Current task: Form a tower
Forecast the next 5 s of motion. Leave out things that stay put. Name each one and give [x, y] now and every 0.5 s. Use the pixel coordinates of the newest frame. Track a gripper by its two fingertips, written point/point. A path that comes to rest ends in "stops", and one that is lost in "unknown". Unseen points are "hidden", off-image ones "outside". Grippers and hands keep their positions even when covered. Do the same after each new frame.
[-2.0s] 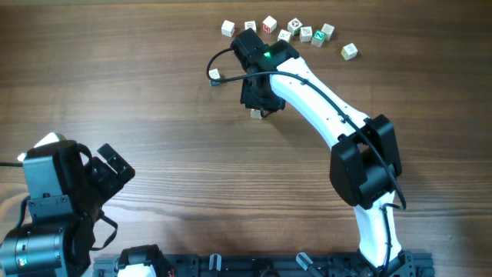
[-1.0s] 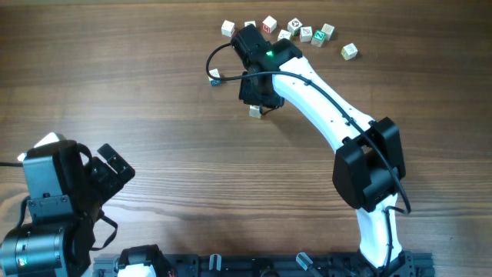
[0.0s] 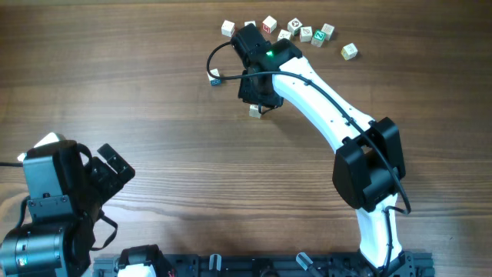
right gripper: [248, 96]/[261, 98] [248, 98]/[261, 100] [237, 97]/[274, 104] [233, 95]/[271, 109] [232, 94]/[265, 112] [238, 97]/[259, 108] [241, 99]/[256, 106] [245, 99]/[258, 101] [246, 97]/[259, 98] [248, 96]/[260, 96] [242, 96]/[265, 96]

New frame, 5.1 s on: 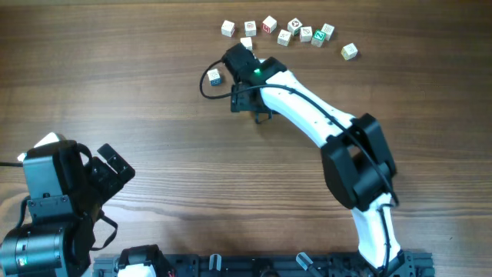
left gripper: [83, 189]/[117, 160] [83, 189]/[117, 160] [83, 189]/[117, 160] [83, 189]/[117, 160] [83, 189]/[117, 160] [83, 189]/[117, 160] [83, 189]/[117, 160] [83, 189]/[117, 160] [92, 175]/[130, 155] [103, 159]/[146, 150] [114, 151]/[158, 146]
right gripper: [241, 96]/[266, 96] [252, 82]/[295, 85] [321, 95]/[377, 108] [353, 101]/[410, 117] [417, 106]/[476, 117] [406, 130]/[458, 140] [394, 133]/[443, 142] [384, 136]/[429, 145] stops

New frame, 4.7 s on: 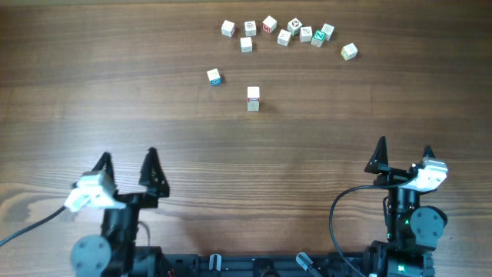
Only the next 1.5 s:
left gripper: [107, 152]/[152, 148] [119, 150]/[161, 145] [128, 148]/[168, 143] [128, 148]/[168, 143]

